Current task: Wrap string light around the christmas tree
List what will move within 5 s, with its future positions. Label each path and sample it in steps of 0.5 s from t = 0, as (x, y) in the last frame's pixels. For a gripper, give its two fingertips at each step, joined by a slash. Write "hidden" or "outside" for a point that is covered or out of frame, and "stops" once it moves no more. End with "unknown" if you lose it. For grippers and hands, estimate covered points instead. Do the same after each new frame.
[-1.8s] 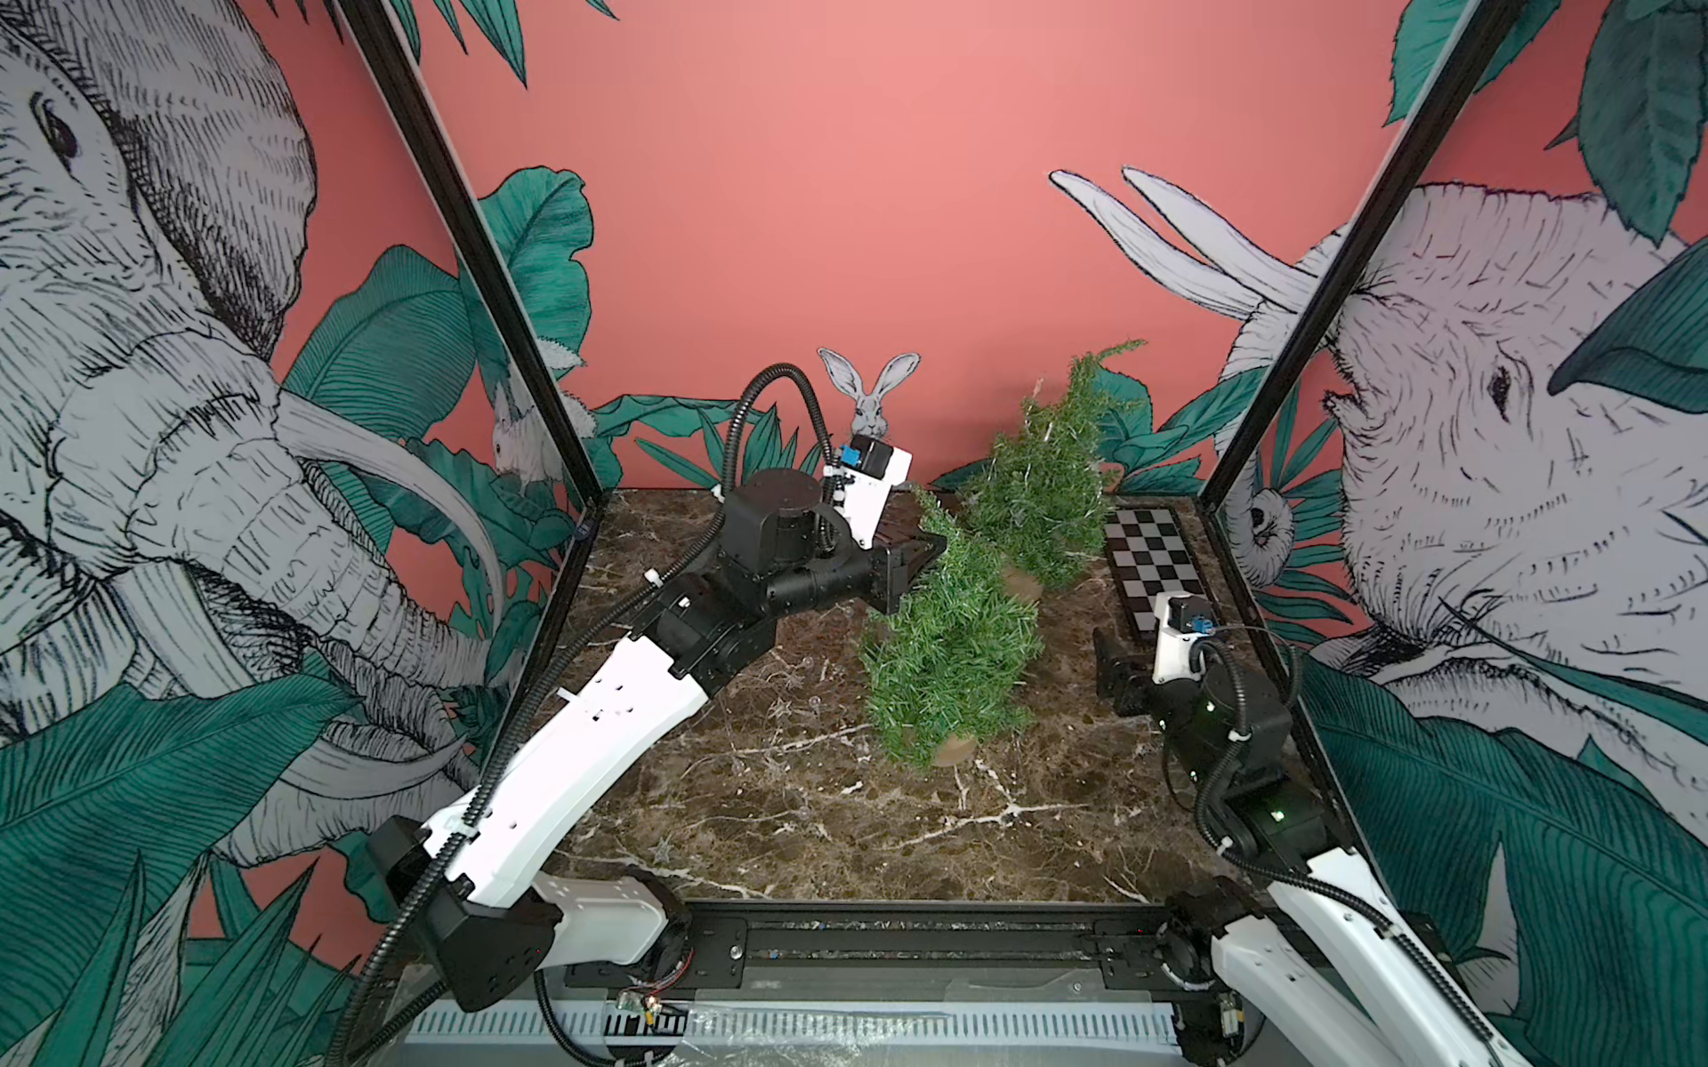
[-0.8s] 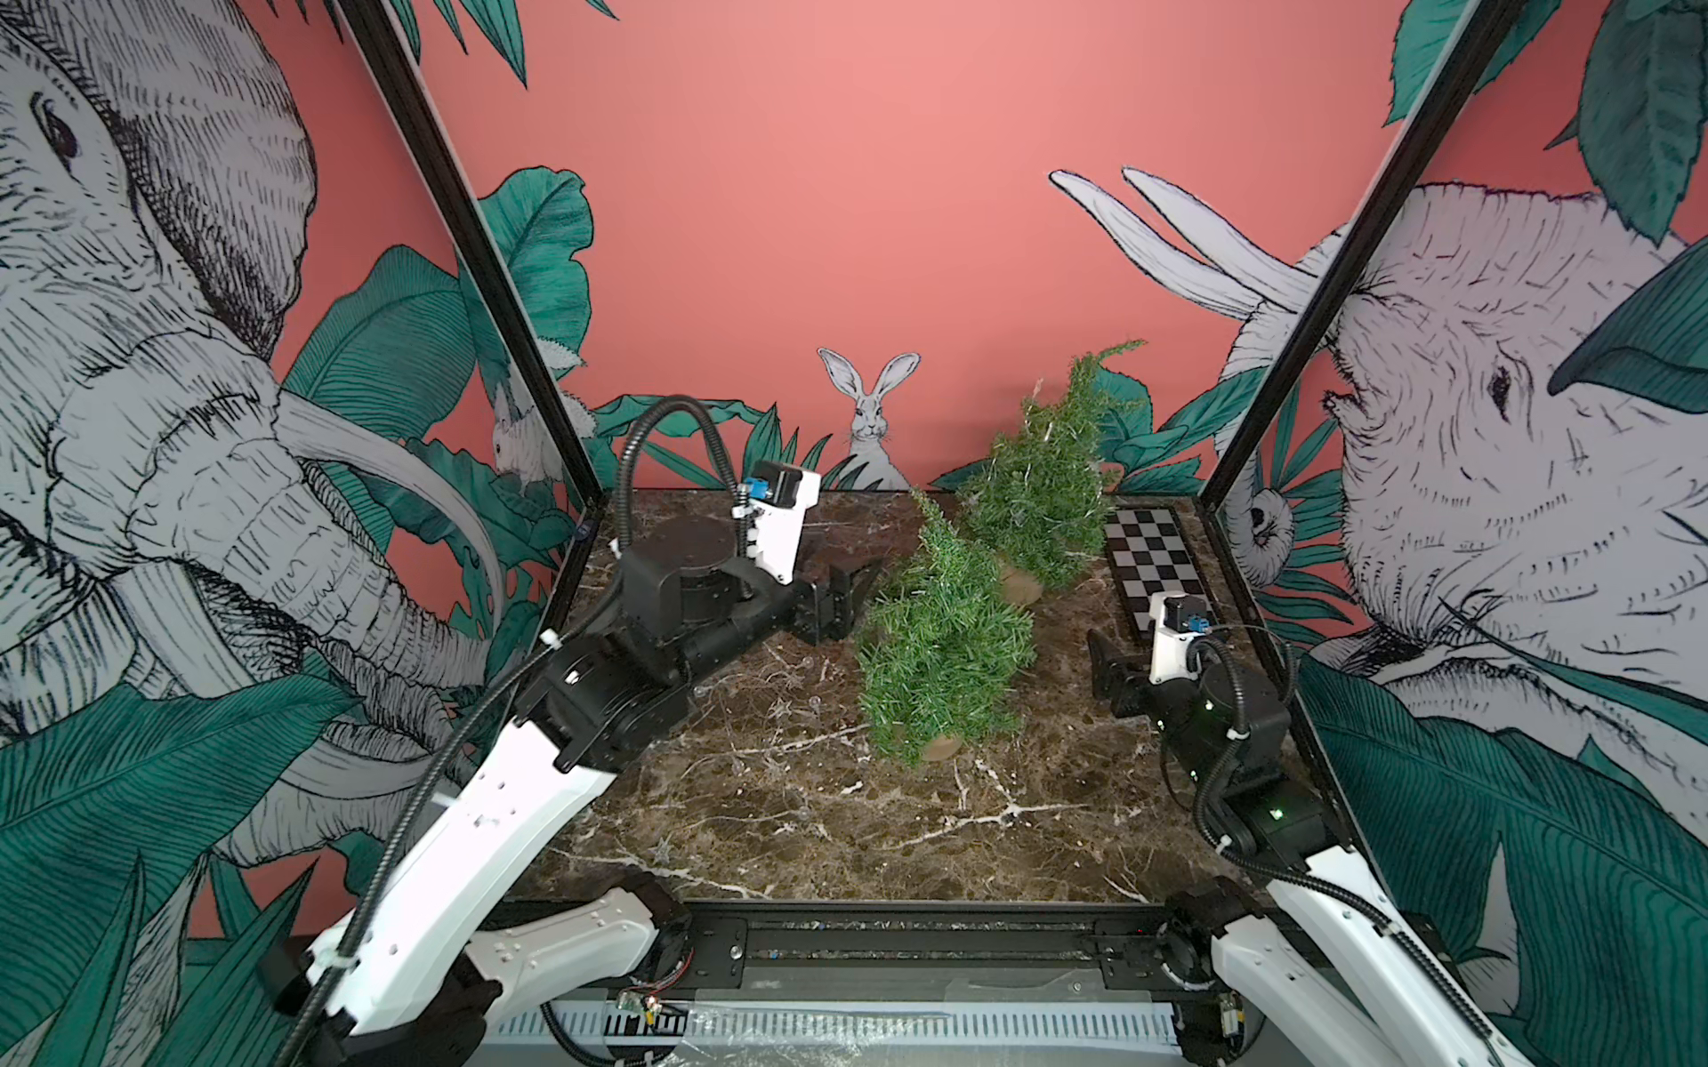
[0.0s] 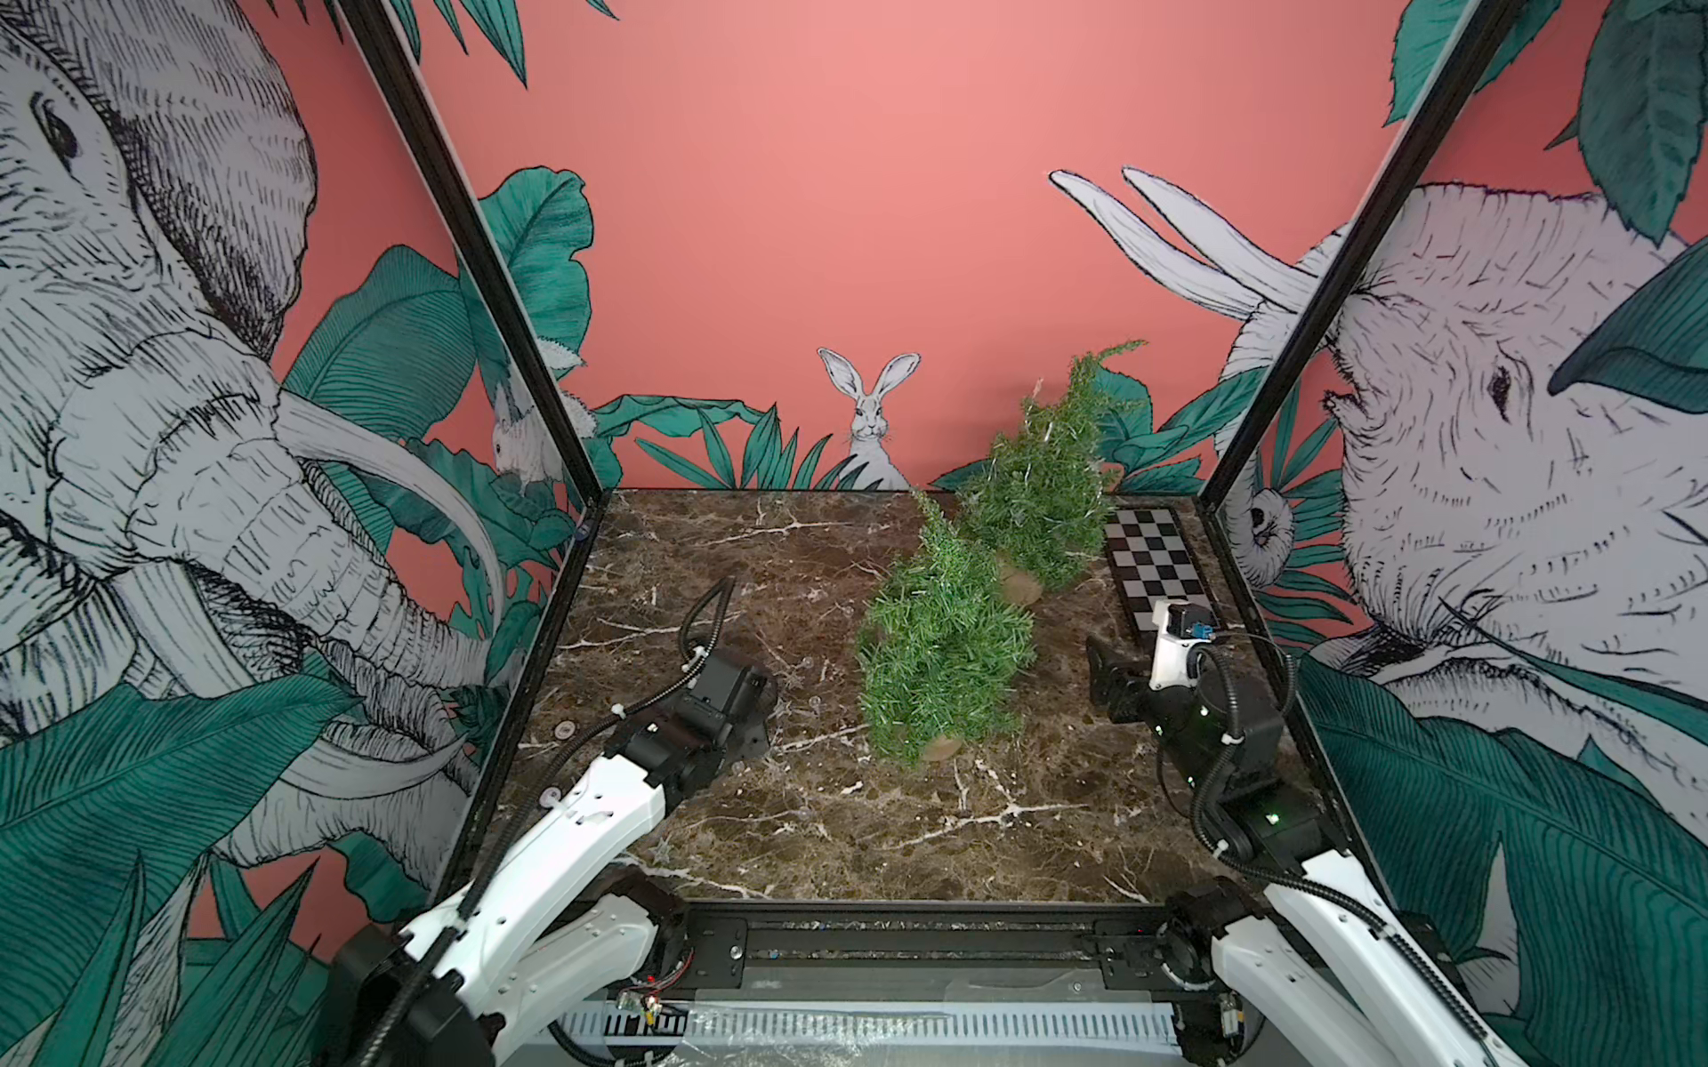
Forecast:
string light: (753, 699) (753, 699) (753, 698) (754, 689) (759, 664) (765, 623) (774, 593) (776, 586) (774, 584) stops
left gripper: (771, 699)/(761, 720) (755, 726)/(739, 736) (754, 697)/(741, 707) (757, 672)/(749, 678) (755, 575)/(755, 585) (756, 485)/(754, 491) (762, 438)/(759, 443) (764, 417)/(761, 422) (753, 408)/(750, 413) (745, 403)/(745, 408) (740, 369)/(743, 376)
right gripper: (1086, 638)/(1102, 648) (1084, 648)/(1100, 659) (1085, 641)/(1101, 651) (1093, 627)/(1116, 633) (1097, 603)/(1150, 587) (1087, 577)/(1137, 546) (1016, 541)/(1065, 504) (906, 513)/(958, 474) (809, 542)/(854, 496) (750, 574)/(787, 542) (725, 577)/(761, 550)

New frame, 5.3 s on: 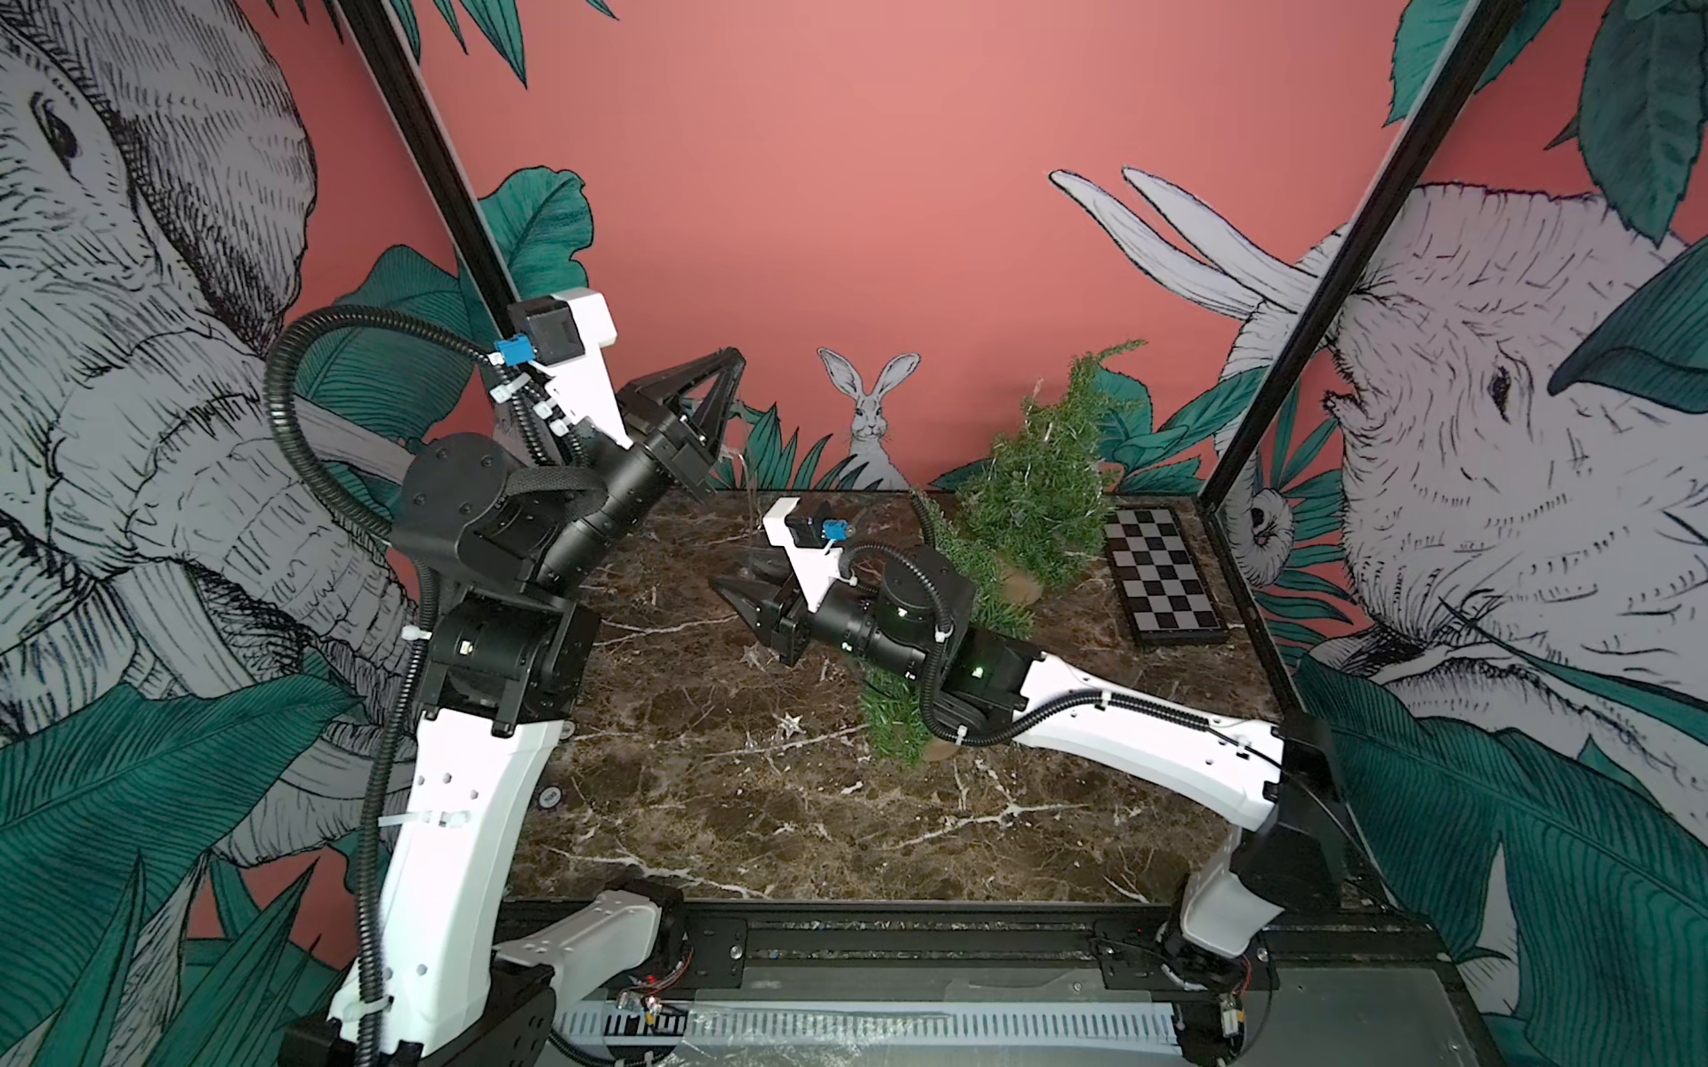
string light: (763, 571) (758, 558) (769, 549) (780, 541) (794, 529) (816, 509) (844, 499) (899, 503) (897, 528) (908, 530) (938, 537)
left gripper: (737, 349)/(742, 357) (718, 320)/(726, 328) (706, 343)/(713, 351) (693, 365)/(699, 373) (681, 387)/(686, 395) (659, 400)/(665, 405) (661, 398)/(669, 403) (725, 401)/(731, 407) (758, 421)/(763, 427) (771, 431)/(777, 436) (796, 441)/(800, 447)
right gripper: (710, 579)/(745, 555) (694, 600)/(721, 584) (728, 588)/(748, 576) (762, 576)/(776, 568) (799, 554)/(809, 548) (860, 537)/(868, 532) (894, 533)/(902, 528) (949, 543)/(957, 538) (937, 571)/(945, 566) (952, 565)/(960, 560) (990, 568)/(998, 562)

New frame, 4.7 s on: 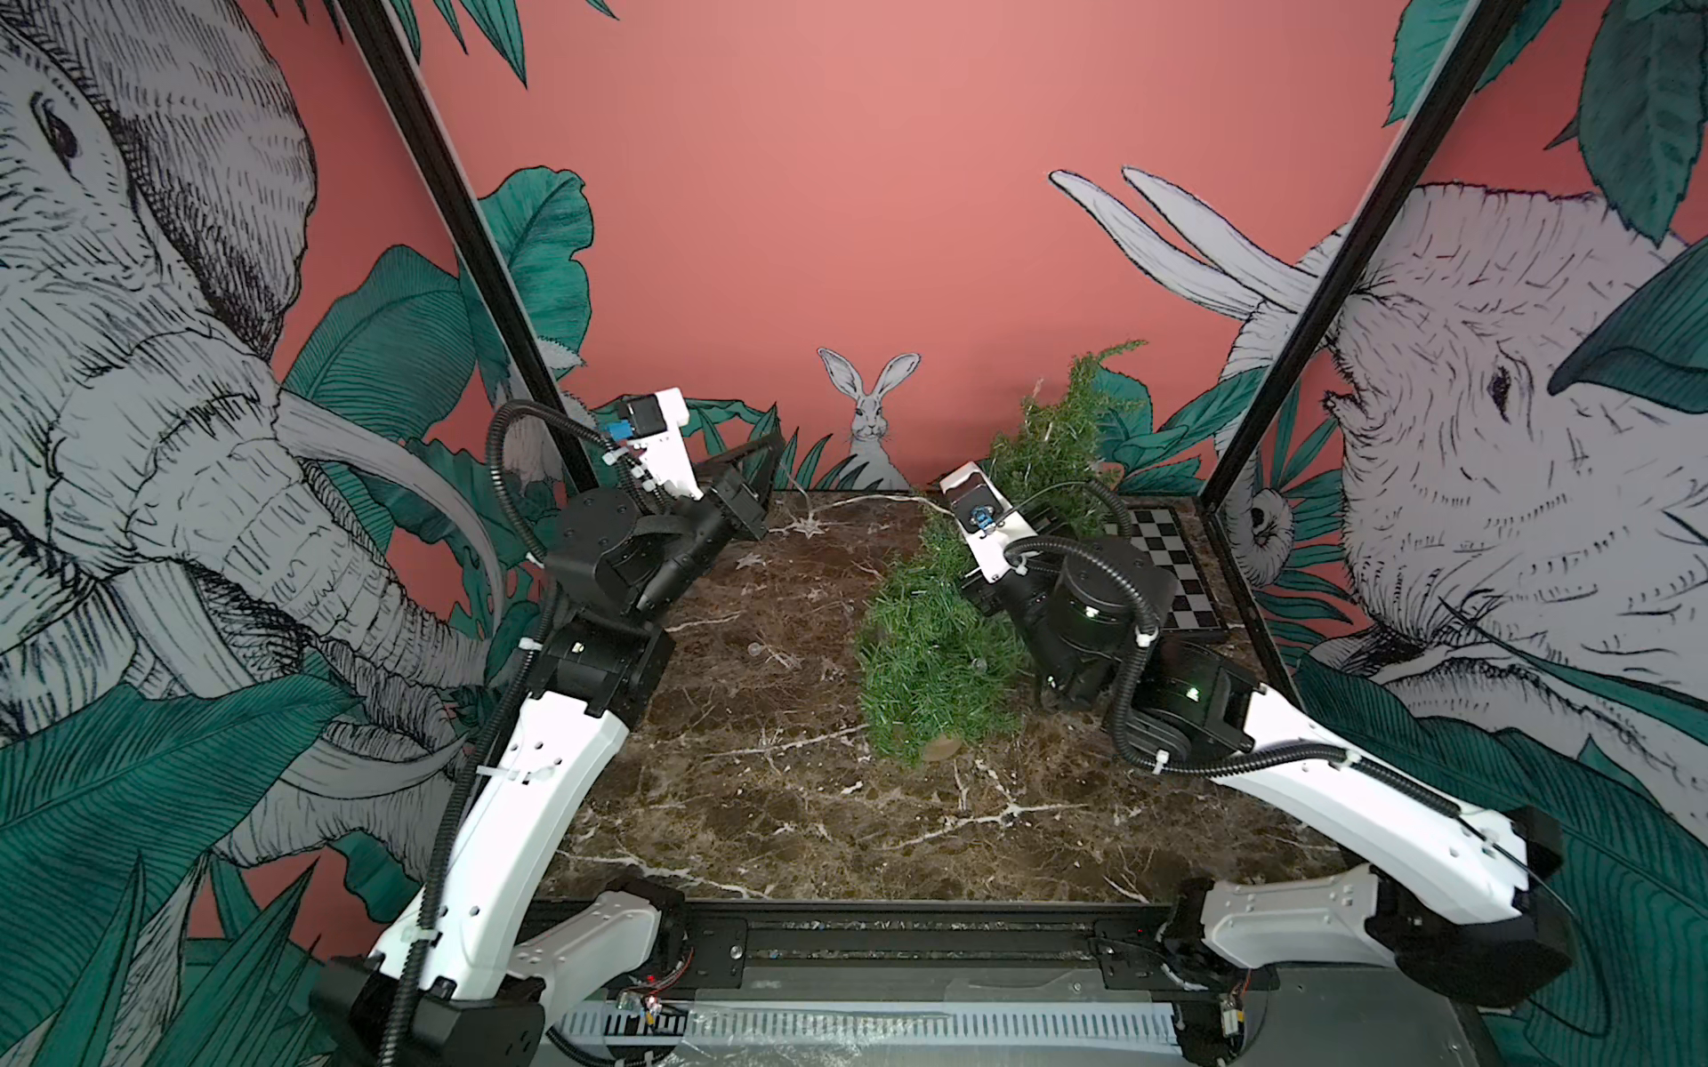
string light: (913, 531) (955, 542) (930, 574) (885, 587) (877, 575) (881, 562) (889, 553) (907, 544) (922, 538) stops
left gripper: (777, 435)/(782, 440) (809, 445)/(811, 451) (791, 471)/(795, 476) (757, 481)/(764, 487) (767, 448)/(773, 455) (799, 399)/(805, 407) (838, 366)/(842, 374) (884, 351)/(887, 359) (918, 347)/(921, 355) (932, 350)/(935, 357) (945, 350)/(947, 358)
right gripper: (958, 563)/(966, 558) (1011, 571)/(1020, 566) (987, 599)/(995, 593) (938, 604)/(946, 598) (915, 589)/(925, 581) (908, 590)/(920, 582) (900, 607)/(925, 589) (924, 575)/(953, 542) (960, 472)/(986, 451) (949, 411)/(979, 412) (926, 432)/(942, 426)

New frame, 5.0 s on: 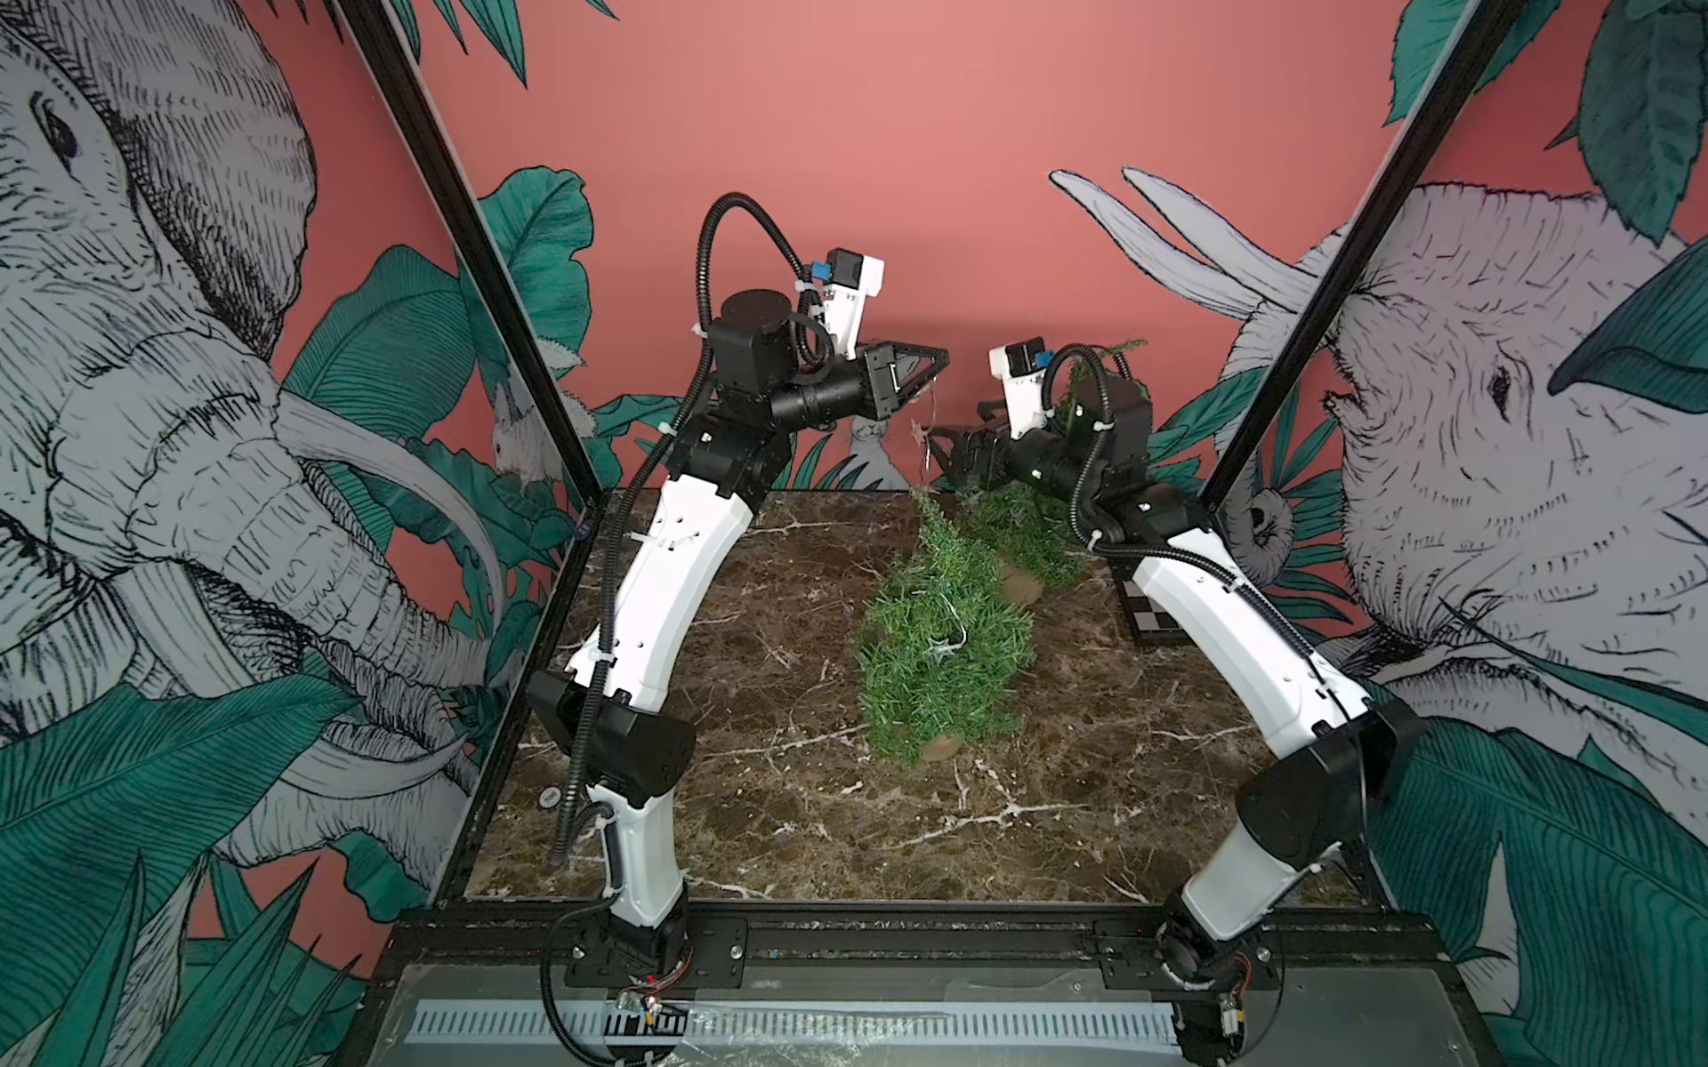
string light: (931, 539) (943, 523) (955, 506) (969, 514) (983, 542) (996, 572) (1002, 598) stops
left gripper: (945, 349)/(947, 357) (944, 365)/(946, 373) (943, 380)/(945, 388) (941, 401)/(944, 409) (940, 428)/(943, 436) (937, 473)/(939, 485) (952, 561)/(958, 587) (1014, 644)/(1035, 682) (1066, 684)/(1095, 716) (1061, 656)/(1087, 685) (1072, 658)/(1090, 677)
right gripper: (923, 432)/(939, 427) (969, 426)/(982, 421) (1014, 419)/(1024, 416) (1046, 443)/(1054, 440) (1067, 492)/(1075, 490) (1080, 534)/(1088, 531) (1076, 557)/(1084, 553) (1075, 573)/(1083, 568) (1080, 578)/(1088, 573) (1078, 572)/(1086, 566) (1075, 560)/(1088, 552)

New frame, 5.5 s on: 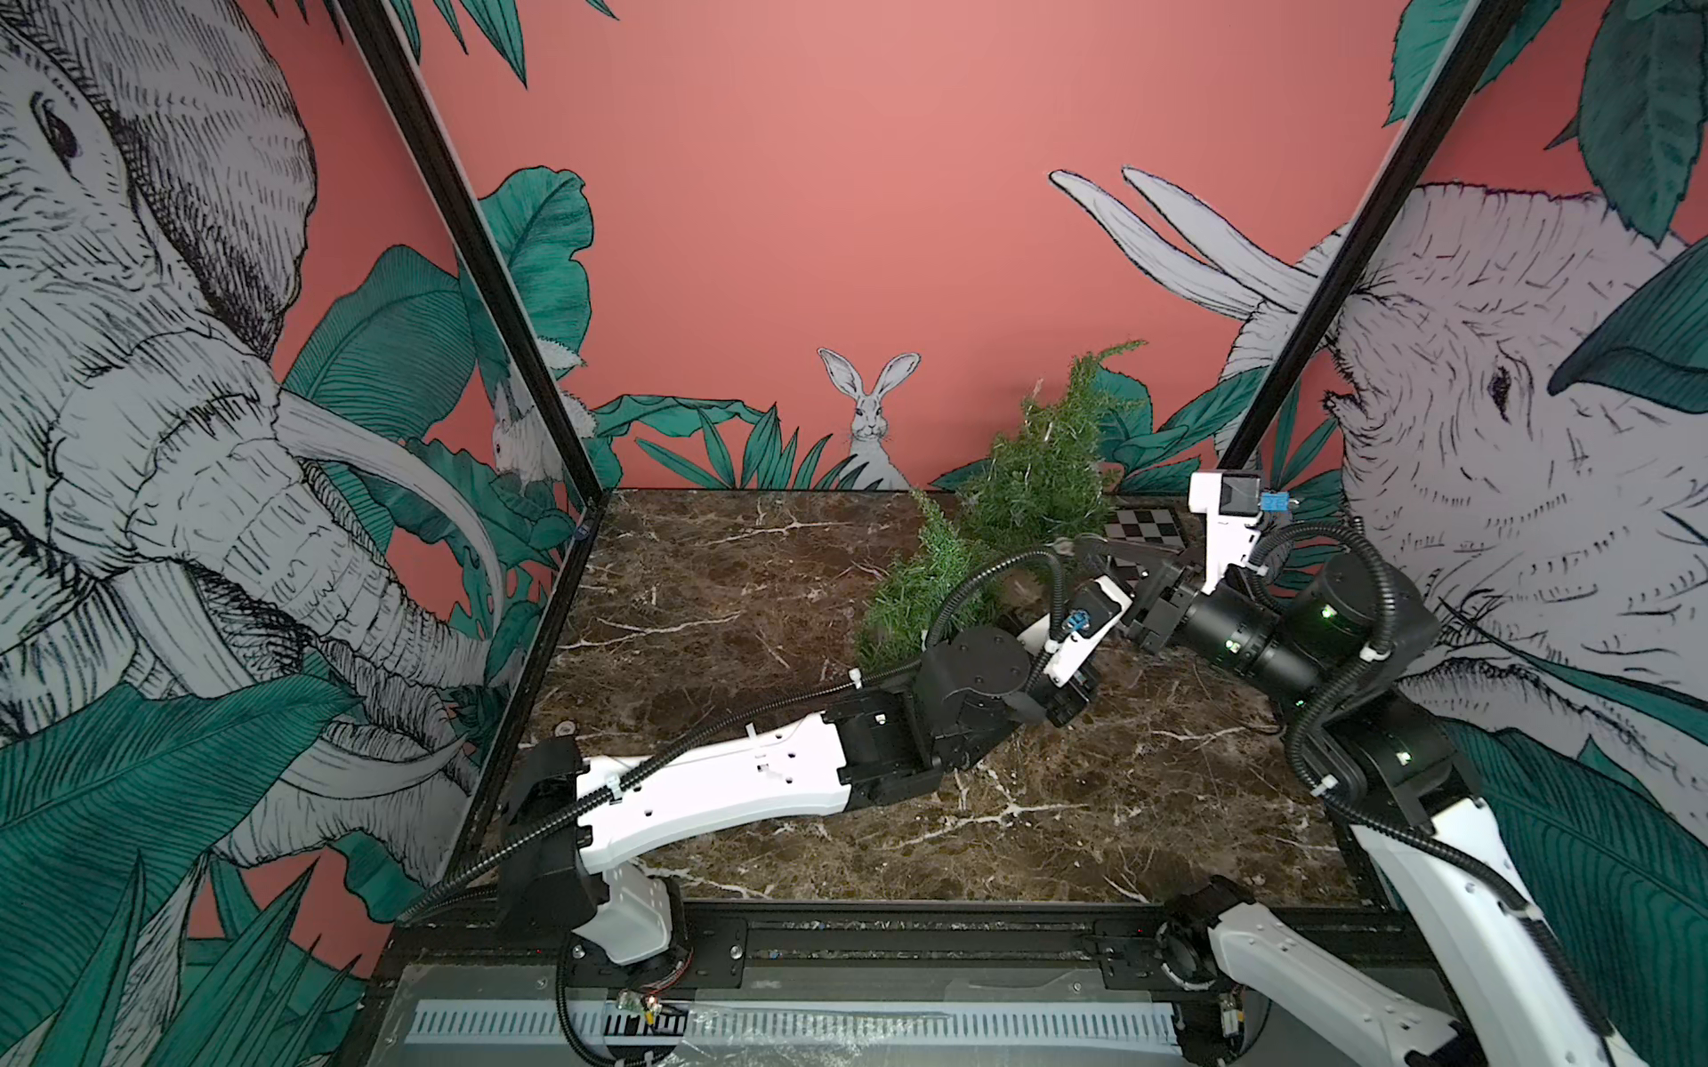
string light: (1003, 614) (999, 636) (976, 643) (961, 646) (962, 648) (960, 648) (958, 648) (958, 648) (960, 646) (970, 634) (984, 616)
left gripper: (1084, 659)/(1094, 670) (1063, 667)/(1070, 675) (1034, 642)/(1039, 650) (995, 622)/(1000, 630) (983, 628)/(989, 636) (966, 623)/(971, 631) (961, 624)/(966, 632) stops
right gripper: (1073, 547)/(1089, 536) (1065, 536)/(1093, 528) (1081, 584)/(1104, 576) (1052, 656)/(1067, 646) (1021, 682)/(1034, 666) (1030, 699)/(1042, 684) (1032, 713)/(1043, 698) (1007, 705)/(1017, 692) (1010, 690)/(1018, 683) (1037, 646)/(1045, 641) (1065, 582)/(1073, 580)

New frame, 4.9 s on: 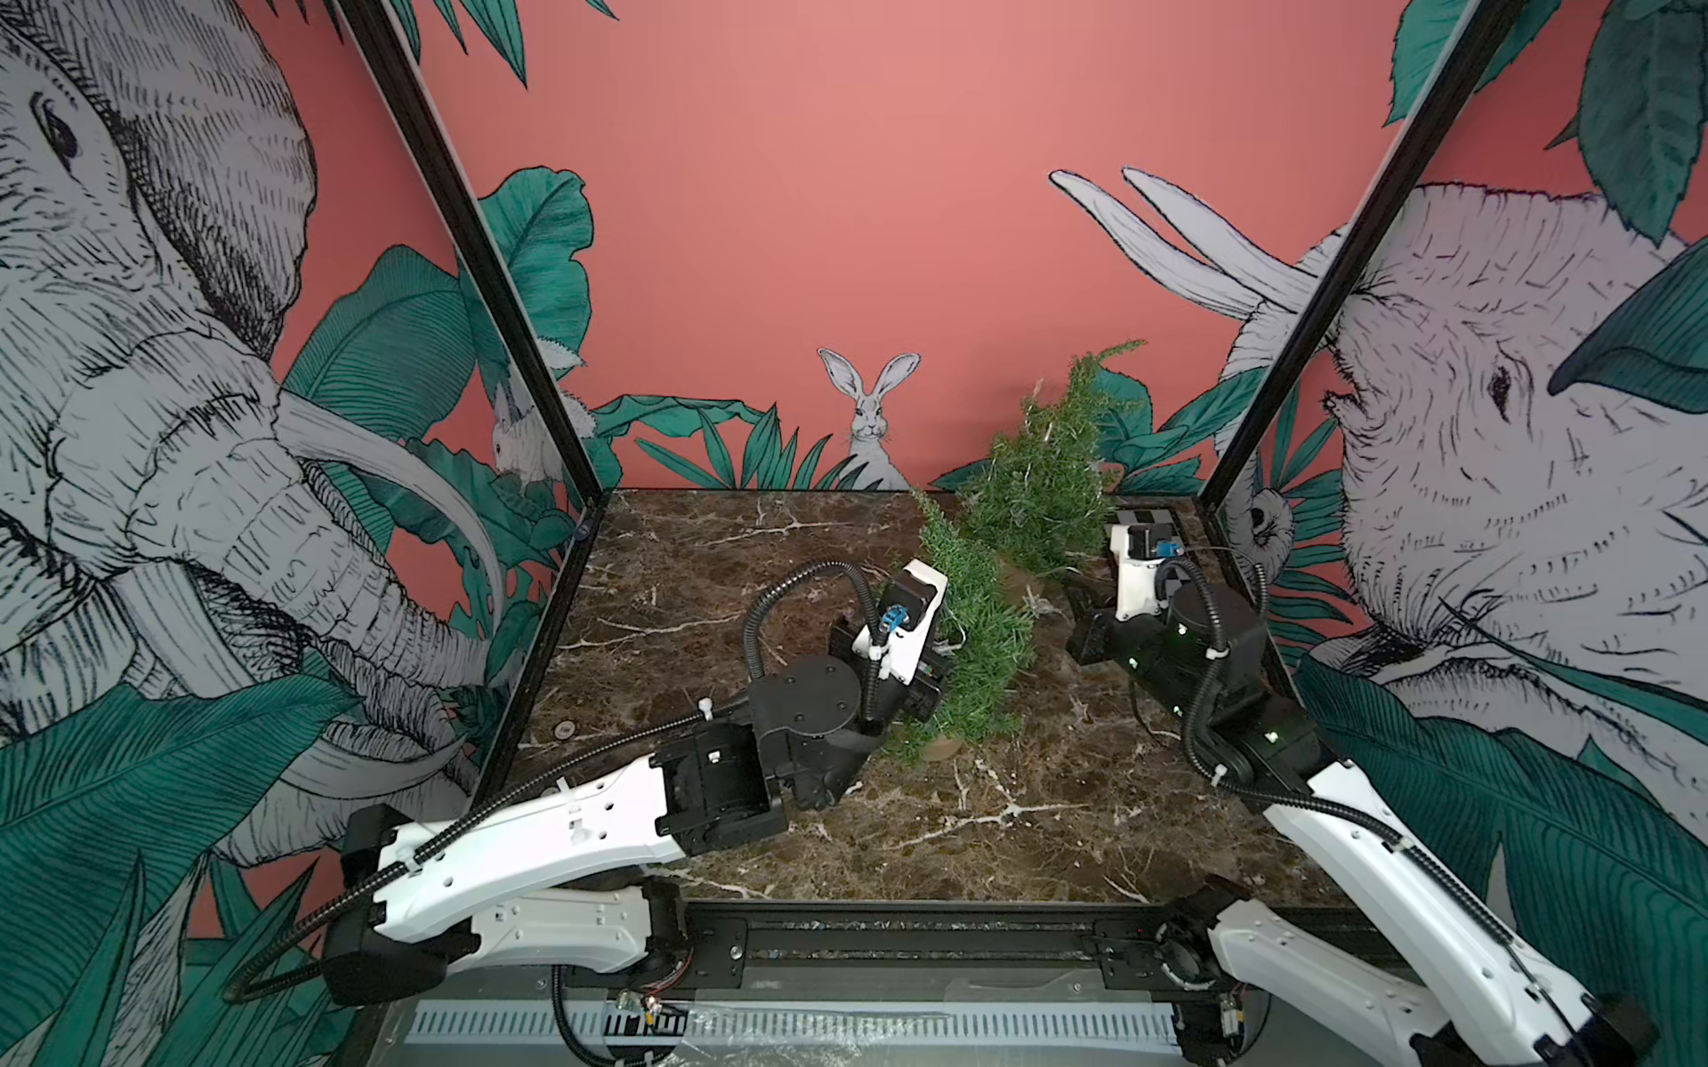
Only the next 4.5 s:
string light: (982, 616) (991, 619) (993, 631) (993, 638) (991, 638) (988, 636) (976, 648) (959, 656) (942, 656) (937, 654)
left gripper: (947, 616)/(953, 624) (981, 624)/(986, 632) (1031, 662)/(1036, 670) (1034, 684)/(1042, 692) (1039, 674)/(1047, 682) (1036, 660)/(1044, 668) (1006, 666)/(1012, 674) (955, 675)/(964, 684) (902, 675)/(915, 686) (867, 672)/(889, 686)
right gripper: (1062, 582)/(1070, 579) (1071, 588)/(1079, 585) (1061, 603)/(1069, 598) (1056, 591)/(1064, 586) (1053, 584)/(1061, 579) (1051, 585)/(1061, 578) (1032, 604)/(1043, 587) (1042, 608)/(1059, 590) (1081, 595)/(1107, 587) (1062, 627)/(1092, 616)

